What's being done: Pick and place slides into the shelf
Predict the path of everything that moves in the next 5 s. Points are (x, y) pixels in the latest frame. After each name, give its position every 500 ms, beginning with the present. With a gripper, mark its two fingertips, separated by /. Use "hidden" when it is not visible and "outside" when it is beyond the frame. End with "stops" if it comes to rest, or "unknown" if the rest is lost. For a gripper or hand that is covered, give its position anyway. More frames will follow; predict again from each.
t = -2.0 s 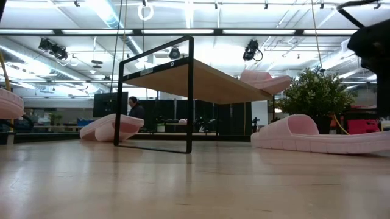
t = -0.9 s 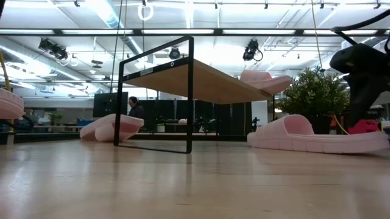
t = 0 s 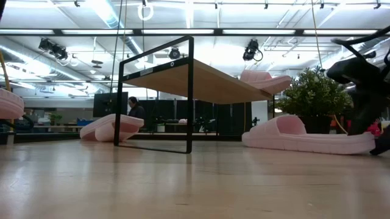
pink slide sandal: (307, 137) (297, 136) (308, 106) (311, 13) hidden hidden hidden (256, 9) (261, 29) (243, 15) (234, 11)
robot's right gripper: (346, 140)/(368, 152) (353, 139)/(359, 143) (379, 85)/(384, 88) outside outside outside outside outside outside outside outside

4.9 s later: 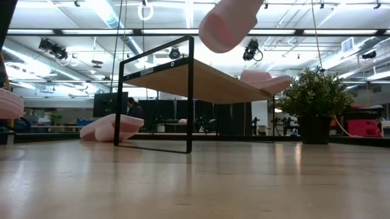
pink slide sandal: (235, 11) (233, 11) (232, 9) (230, 9) (231, 9) (231, 9) (235, 9) (241, 10) (247, 11) (246, 17) (245, 23)
robot's left gripper: outside outside outside (225, 5)/outside (230, 10)/outside (234, 6)/outside (234, 7)/(238, 1) (234, 8)/(239, 1) (239, 13)/(243, 6) (237, 38)/(241, 31) (229, 31)/(233, 24)

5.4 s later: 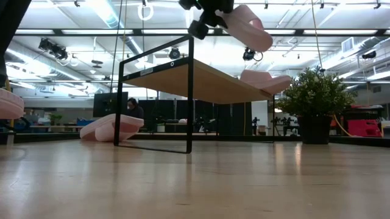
pink slide sandal: (244, 27) (224, 18) (207, 15) (199, 13) (199, 18) (206, 17) (211, 14) (212, 13) (213, 12) (214, 14) (217, 18)
robot's left gripper: (226, 27)/(231, 20) (209, 17)/(214, 11) (191, 15)/(197, 10) (183, 13)/(189, 8) (181, 18)/(185, 11) (185, 17)/(189, 10) (193, 13)/(197, 6) (194, 12)/(198, 5) (194, 12)/(197, 5) (193, 12)/(197, 5) (193, 14)/(196, 8)
robot's right gripper: outside outside outside outside outside outside outside outside outside outside/(288, 3) outside

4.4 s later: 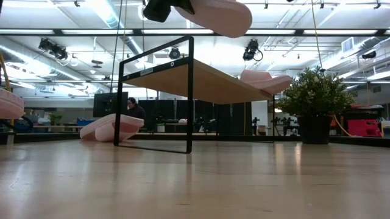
pink slide sandal: (213, 13) (216, 18) (220, 22) (223, 18) (227, 10) (230, 6) (231, 5) (230, 7) (231, 14) (233, 26) (214, 33)
robot's left gripper: (193, 12)/(197, 6) (193, 14)/(196, 7) (196, 23)/(199, 16) (198, 25)/(200, 19) (204, 19)/(206, 12) (208, 14)/(209, 7) (209, 13)/(210, 6) (207, 10)/(209, 1) (203, 10)/outside outside outside
robot's right gripper: outside/(289, 1) outside outside outside (276, 6)/(261, 2) (266, 2)/outside (263, 0)/outside (262, 1)/(261, 0) outside (270, 5)/(269, 4) (249, 7)/(248, 7)

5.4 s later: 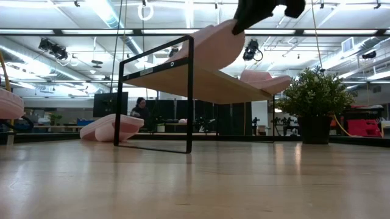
pink slide sandal: (206, 49) (206, 52) (210, 57) (212, 61) (211, 63) (213, 64) (215, 65) (214, 65) (218, 65) (219, 64) (215, 49)
robot's right gripper: (235, 32)/(234, 31) (234, 37)/(232, 37) (236, 48)/(234, 47) (239, 57)/(235, 56) (238, 62)/(233, 60) (242, 65)/(237, 63) (246, 67)/(242, 66) (241, 65)/(237, 64) (245, 66)/(242, 65) (249, 61)/(247, 61) (251, 45)/(249, 44)

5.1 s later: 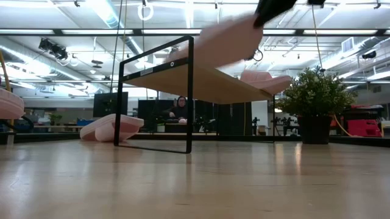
pink slide sandal: (214, 46) hidden hidden hidden hidden hidden hidden hidden hidden (212, 1) (188, 3)
robot's right gripper: (255, 29)/(253, 29) outside outside outside outside outside outside outside outside outside outside

